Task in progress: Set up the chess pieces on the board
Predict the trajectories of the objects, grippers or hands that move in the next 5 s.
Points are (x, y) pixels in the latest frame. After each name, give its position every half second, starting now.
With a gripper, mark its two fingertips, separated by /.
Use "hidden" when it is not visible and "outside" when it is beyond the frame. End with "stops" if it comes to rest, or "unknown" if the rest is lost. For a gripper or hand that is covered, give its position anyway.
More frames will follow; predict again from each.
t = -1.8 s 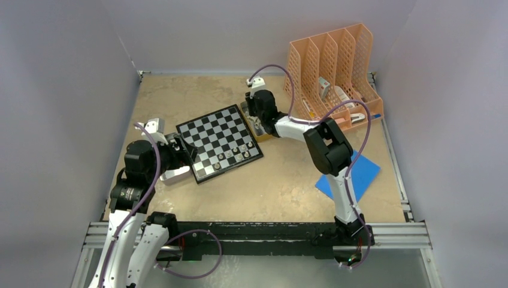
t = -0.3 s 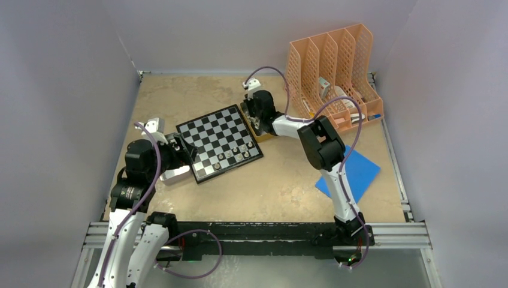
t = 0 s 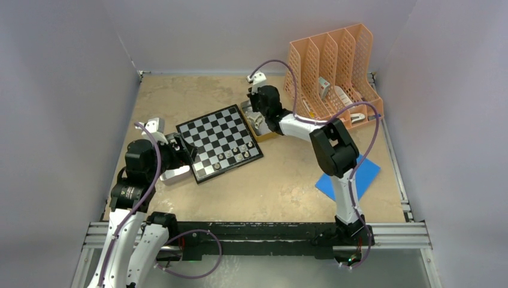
robot's right gripper: (252, 97)/(253, 97) (253, 100)/(254, 100) (226, 121)/(227, 120) (212, 142)/(213, 141) (210, 154)/(211, 153) stops

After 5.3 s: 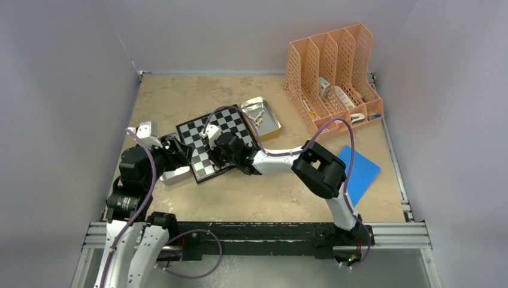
robot's right gripper: (209, 157)/(211, 155) (212, 152)/(215, 149) (219, 153)/(222, 151) (217, 171)/(219, 169) (218, 171)/(220, 169) (217, 170)/(219, 168) (217, 169)/(218, 167) (216, 165)/(219, 163) (247, 121)/(250, 121) (254, 100)/(260, 102) (259, 106)/(265, 108)

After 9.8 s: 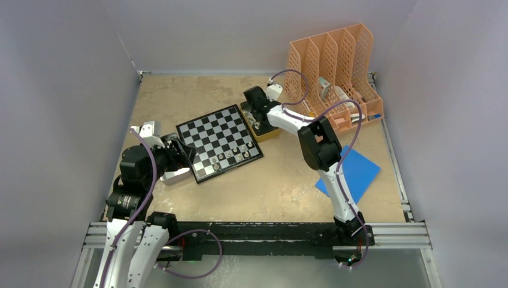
robot's left gripper: (177, 150)/(196, 148) (177, 150)/(196, 148) (177, 150)/(196, 148) (177, 150)/(196, 148) (177, 150)/(196, 148) (178, 150)/(197, 148) (178, 149)/(197, 147) (190, 149)/(206, 147) (202, 126)/(212, 125) (215, 126)/(221, 125) (220, 136)/(224, 136)
robot's right gripper: (258, 110)/(263, 112) (258, 111)/(261, 112) (259, 113)/(261, 113) (257, 112)/(261, 114) (258, 110)/(262, 112) (260, 109)/(262, 110) (264, 112)/(266, 112) (259, 108)/(261, 108) (231, 135)/(234, 133) (226, 149)/(228, 146) (225, 152)/(227, 149)

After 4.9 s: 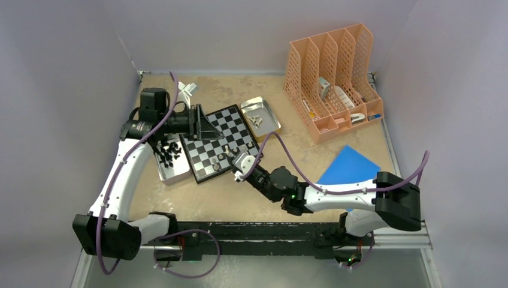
robot's left gripper: (220, 136)/(223, 135) (226, 142)/(229, 142) (229, 144)/(230, 144) (227, 144)/(228, 144) (214, 142)/(215, 142) (202, 147)/(203, 147) (202, 155)/(203, 155) (203, 160)/(204, 159) stops
robot's right gripper: (225, 152)/(227, 149) (225, 151)/(227, 149) (225, 151)/(227, 148) (220, 158)/(232, 144) (247, 151)/(270, 136) (248, 152)/(271, 138) (247, 154)/(269, 140) (245, 155)/(268, 141) stops

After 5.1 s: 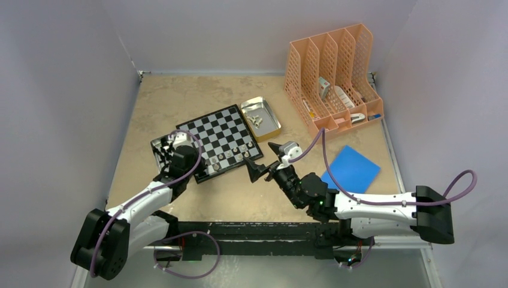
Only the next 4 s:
robot's left gripper: (201, 160)/(204, 159) (202, 159)/(204, 158) (202, 159)/(205, 158) (203, 160)/(206, 159) (204, 160)/(207, 159) (200, 154)/(210, 152) (203, 138)/(217, 140) (207, 148)/(221, 153) (203, 148)/(217, 153)
robot's right gripper: (244, 157)/(266, 143) (244, 156)/(267, 142) (244, 156)/(267, 142) (245, 156)/(267, 142) (245, 156)/(267, 142) (244, 155)/(267, 142) (248, 111)/(268, 109) (249, 101)/(254, 99) (250, 103)/(253, 102)

